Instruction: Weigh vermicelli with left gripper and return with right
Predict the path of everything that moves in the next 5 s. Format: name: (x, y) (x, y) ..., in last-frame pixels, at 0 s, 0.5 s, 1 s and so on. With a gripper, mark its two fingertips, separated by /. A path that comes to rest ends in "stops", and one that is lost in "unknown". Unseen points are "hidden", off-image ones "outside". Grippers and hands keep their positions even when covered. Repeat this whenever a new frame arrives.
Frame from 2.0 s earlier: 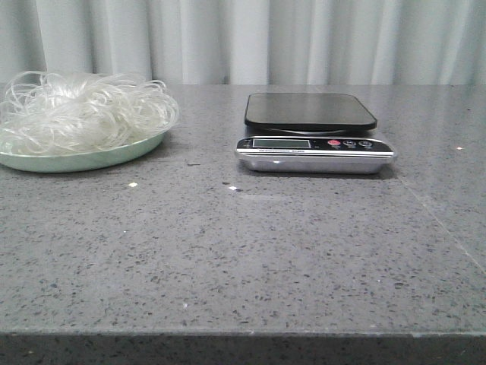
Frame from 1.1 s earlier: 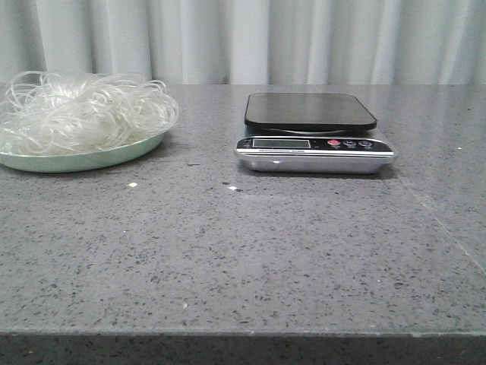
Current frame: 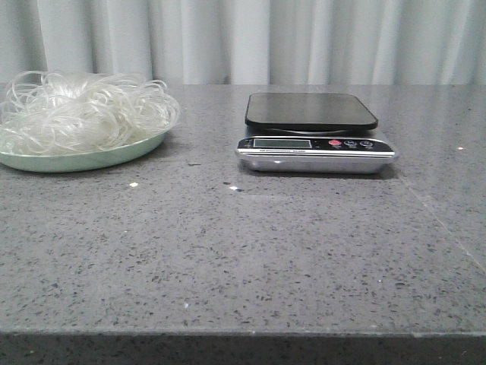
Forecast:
white vermicelli bundle: (86, 114) (86, 114) (86, 115) (87, 116) (86, 115) hidden hidden (310, 79) stops
left gripper: outside outside outside (38, 108)/(112, 105) (53, 97)/(99, 96) outside outside (283, 53)/(314, 56) (285, 59)/(318, 61) outside outside

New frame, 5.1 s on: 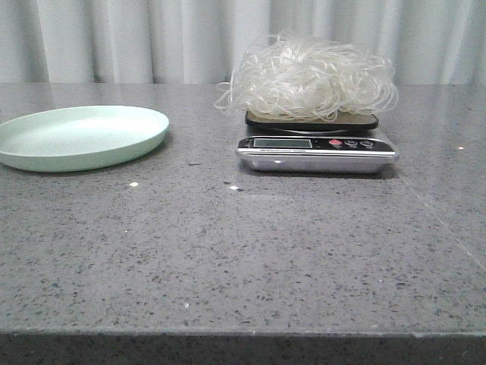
white vermicelli bundle: (311, 80) (311, 80) (311, 80) (311, 80) (311, 80) (310, 80) (308, 79) (314, 53) hidden hidden (84, 113)

